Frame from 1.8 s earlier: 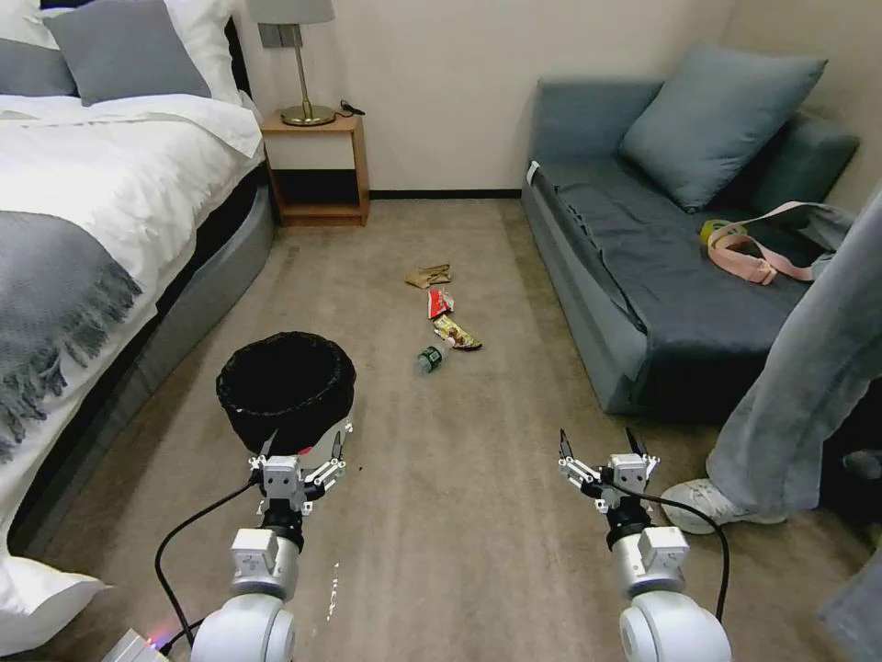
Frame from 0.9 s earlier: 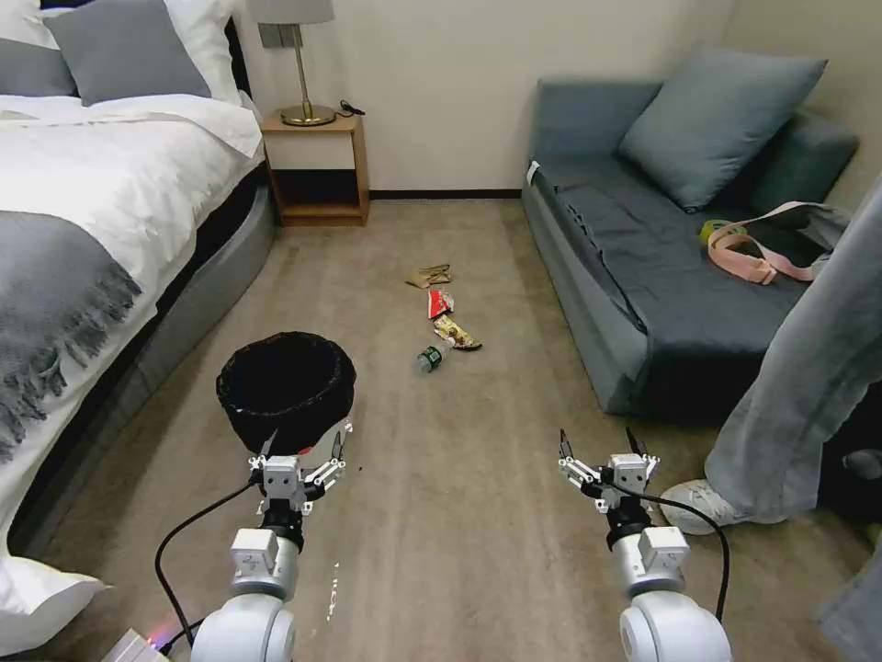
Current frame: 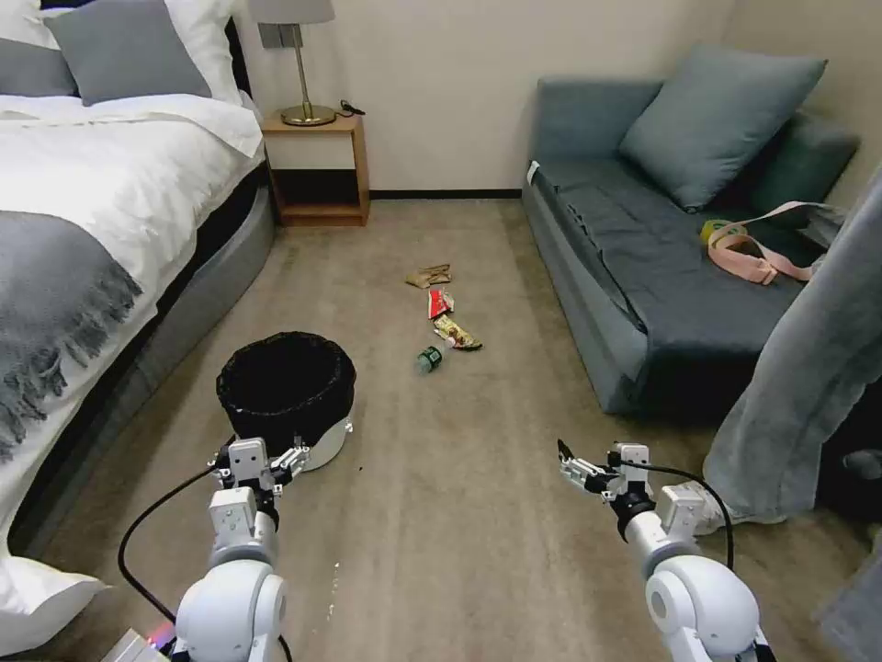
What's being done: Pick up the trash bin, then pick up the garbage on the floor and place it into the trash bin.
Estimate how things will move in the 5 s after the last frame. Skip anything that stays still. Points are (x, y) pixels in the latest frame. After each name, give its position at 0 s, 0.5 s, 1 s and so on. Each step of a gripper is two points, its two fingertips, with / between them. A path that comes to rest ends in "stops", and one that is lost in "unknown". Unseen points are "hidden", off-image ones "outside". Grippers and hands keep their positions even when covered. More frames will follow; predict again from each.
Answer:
trash bin with black liner: (288, 399) (288, 399) (288, 399) (288, 399) (288, 399) (288, 399) (288, 399) (286, 399) (274, 403) (253, 406) (235, 402)
robot's left gripper: (233, 444)/(298, 435) (207, 430)/(264, 418) (172, 408)/(239, 391) (159, 389)/(218, 370) (166, 389)/(220, 369) (184, 395)/(237, 378) (202, 403)/(243, 390) (217, 397)/(229, 393) (212, 402)/(216, 401) (181, 386)/(184, 386) (165, 369)/(169, 368)
robot's right gripper: (616, 447)/(561, 445) (607, 446)/(555, 444) (606, 451)/(554, 450) (607, 451)/(553, 451) (606, 453)/(553, 452) (599, 451)/(547, 450) (585, 457)/(535, 455) (571, 455)/(524, 449) stops

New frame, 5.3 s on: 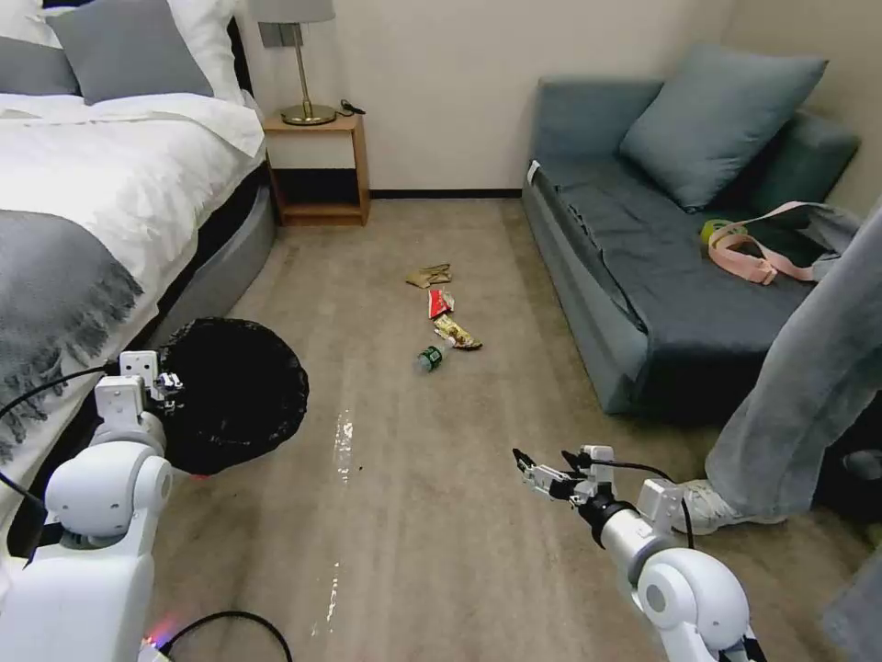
plastic bottle with green label: (433, 357) (433, 357) (433, 362) (434, 373) (434, 385) (433, 401) (432, 418) (431, 439) (430, 459) (430, 481) (429, 512)
yellow snack wrapper: (456, 334) (456, 334) (457, 338) (458, 348) (459, 358) (458, 371) (460, 386) (459, 404) (459, 422) (460, 440) (460, 463)
red and white wrapper: (440, 303) (440, 303) (440, 307) (440, 316) (441, 325) (440, 335) (441, 346) (440, 361) (440, 375) (440, 390) (440, 410)
robot's left gripper: (159, 367)/(163, 367) (163, 374)/(167, 374) (173, 383)/(177, 383) stops
robot's right gripper: (565, 456)/(517, 453) (565, 457)/(517, 455) (562, 457)/(515, 456) (562, 457)/(515, 456) (557, 460)/(510, 458) (556, 458)/(510, 457) (556, 459)/(510, 458) (555, 461)/(508, 460) (552, 462)/(505, 462) (546, 463)/(499, 464) (541, 467)/(494, 469)

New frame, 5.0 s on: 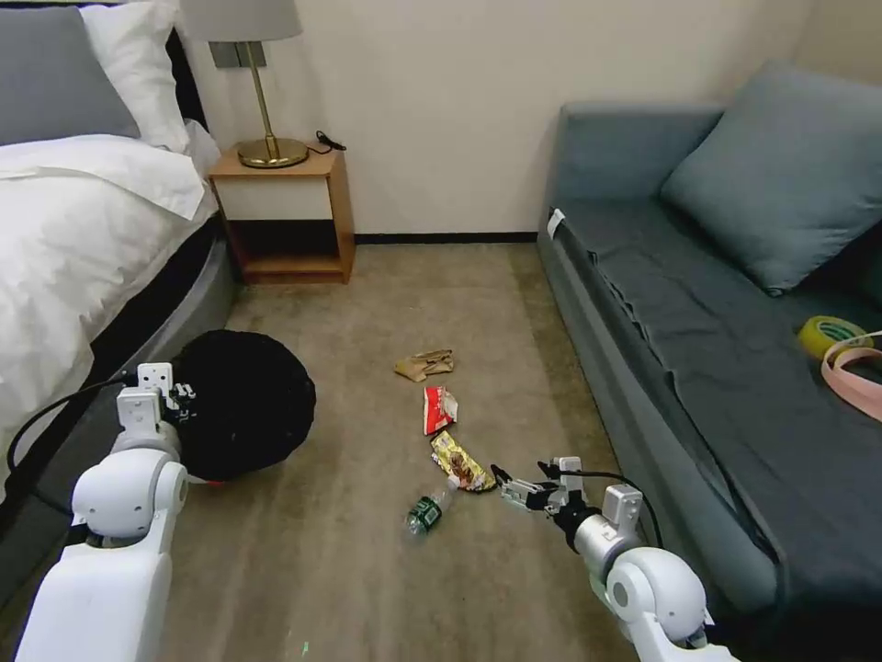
trash bin with black liner: (238, 405) (232, 402) (227, 400) (232, 407) (232, 412) (236, 418) (238, 413) (244, 414) (251, 414) (261, 410) (265, 407)
plastic bottle with green label: (429, 512) (427, 541) (426, 557) (426, 557) (426, 557) (428, 554) (437, 540) (436, 523) (405, 455) (318, 394) (309, 382)
yellow snack wrapper: (460, 463) (462, 487) (462, 501) stops
red and white wrapper: (440, 410) (438, 428) (438, 439) (438, 439) (438, 439) (438, 439) (438, 439) (438, 439) (438, 439) (438, 439) hidden
robot's left gripper: (172, 377)/(177, 377) (168, 376)/(172, 375) (161, 378)/(165, 378) (168, 383)/(172, 383) (168, 385)/(172, 384) (173, 393)/(177, 393) (174, 386)/(178, 386) (181, 389)/(185, 388) (186, 388)/(190, 388) (197, 385)/(200, 385) (204, 385)/(207, 385)
robot's right gripper: (541, 467)/(494, 469) (532, 471)/(486, 476) (507, 478)/(462, 491) (451, 482)/(408, 492) (453, 522)/(409, 528) (456, 545)/(412, 554) (459, 548)/(429, 555) (449, 547)/(440, 549) (423, 486)/(414, 490) (329, 401)/(320, 406) (308, 385)/(299, 390)

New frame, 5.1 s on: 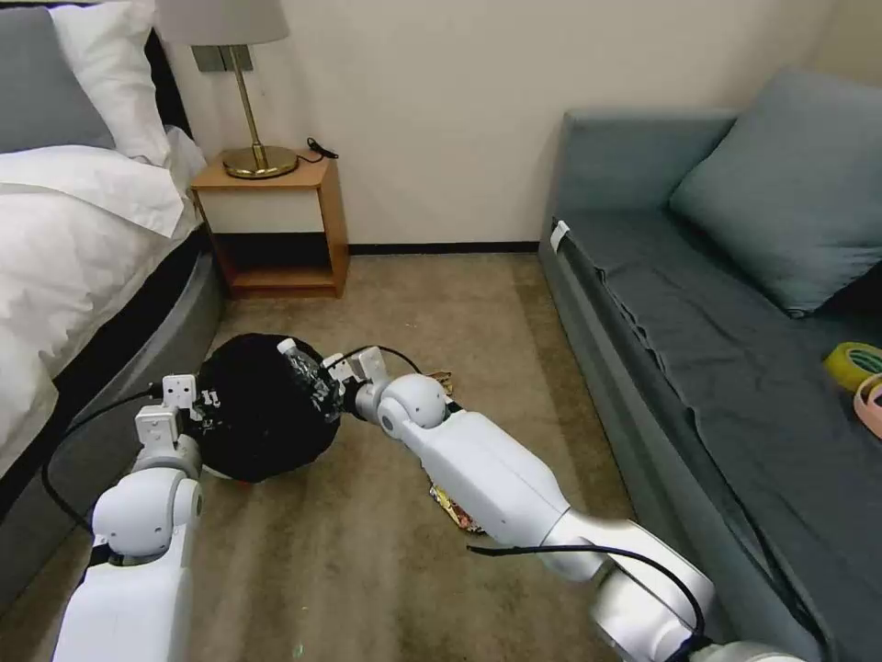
plastic bottle with green label: (311, 382) (300, 381) (302, 398) (294, 434) (268, 442) stops
yellow snack wrapper: (462, 501) (462, 501) (462, 501) (462, 501) (462, 501) (462, 501) (462, 501) (461, 501) (460, 500) (460, 498) (451, 481)
robot's left gripper: (203, 382)/(207, 382) (219, 382)/(223, 382) (224, 383)/(228, 383) (221, 383)/(224, 383) (203, 381)/(207, 381) (203, 382)/(207, 382) (205, 378)/(209, 378) (209, 379)/(213, 379) stops
robot's right gripper: (317, 390)/(309, 395) (306, 391)/(297, 396) (309, 384)/(282, 399) (320, 380)/(274, 405) (390, 389)/(350, 413) (443, 437)/(406, 461) (486, 480)/(450, 502) (489, 496)/(453, 518) (491, 507)/(457, 529) (476, 515)/(460, 525) (465, 510)/(465, 510)

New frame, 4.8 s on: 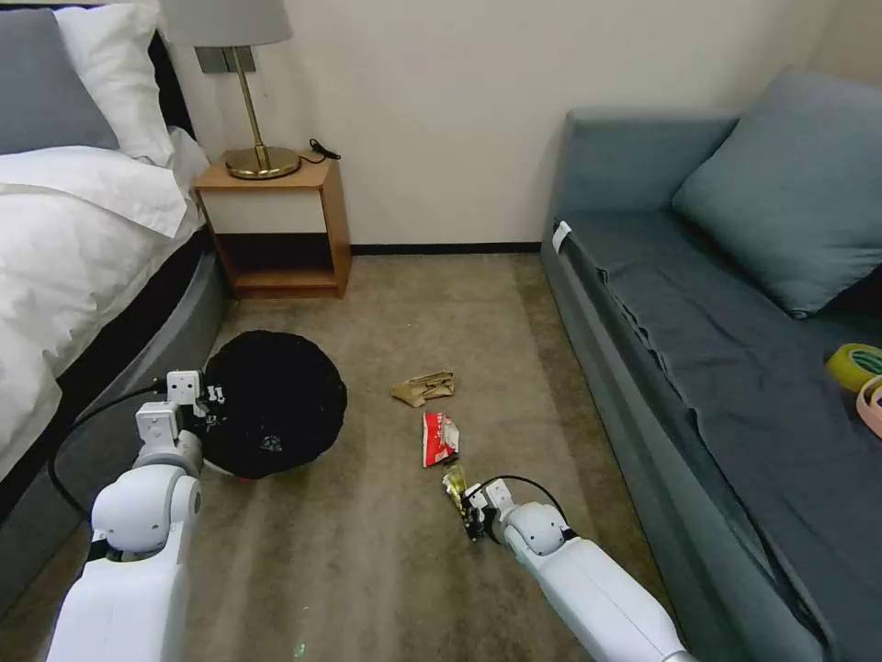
trash bin with black liner: (273, 404) (277, 404) (286, 406) (292, 407) (288, 406) (281, 403) (269, 401) (254, 405) stops
plastic bottle with green label: (270, 440) (276, 440) (286, 443) (293, 443) (288, 440) (283, 437) (269, 439) (255, 443) stops
yellow snack wrapper: (462, 499) (434, 454) (355, 386) (297, 365) (275, 402) (277, 432) (262, 430) (248, 434) stops
red and white wrapper: (438, 439) (438, 439) (438, 439) hidden hidden hidden (438, 439) (438, 439) (438, 439) (438, 441) (440, 457)
robot's left gripper: (210, 377)/(214, 377) (216, 377)/(220, 376) (226, 379)/(230, 379) (237, 379)/(240, 379) (234, 379)/(238, 378) (220, 376)/(224, 376) (204, 377)/(208, 377) (190, 383)/(193, 382) stops
robot's right gripper: (470, 519)/(467, 521) (441, 474)/(441, 474) (365, 400)/(364, 400) (301, 393)/(301, 393) (300, 400)/(279, 412) (335, 394)/(290, 419) (389, 395)/(347, 415) (442, 402)/(402, 413) (453, 413)/(413, 423) stops

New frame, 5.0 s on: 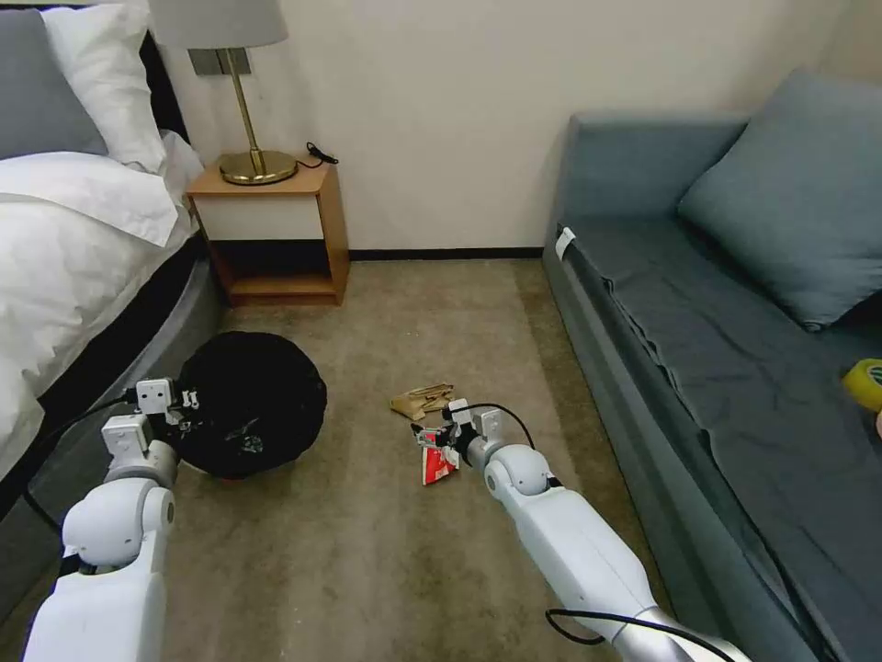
plastic bottle with green label: (251, 441) (252, 443) (249, 443) (254, 444) (255, 446) (251, 449) (249, 452) (254, 454) stops
red and white wrapper: (440, 457) (438, 472) (440, 496) (440, 520) (441, 537) (441, 539) (441, 539) (441, 539) (441, 539) (440, 531) (437, 519)
robot's left gripper: (186, 381)/(190, 380) (187, 381)/(191, 381) (185, 382)/(189, 382) (187, 383)/(190, 382) (185, 384)/(189, 383) (188, 387)/(192, 386) (188, 392)/(192, 392) (189, 396)/(193, 396) stops
robot's right gripper: (453, 416)/(413, 427) (453, 415)/(413, 427) (451, 419)/(412, 433) (450, 435)/(411, 453) (452, 444)/(414, 465) (466, 476)/(426, 498) (463, 514)/(423, 537) (465, 527)/(427, 549) (459, 539)/(442, 548) (446, 538)/(444, 539) (426, 487)/(426, 487)

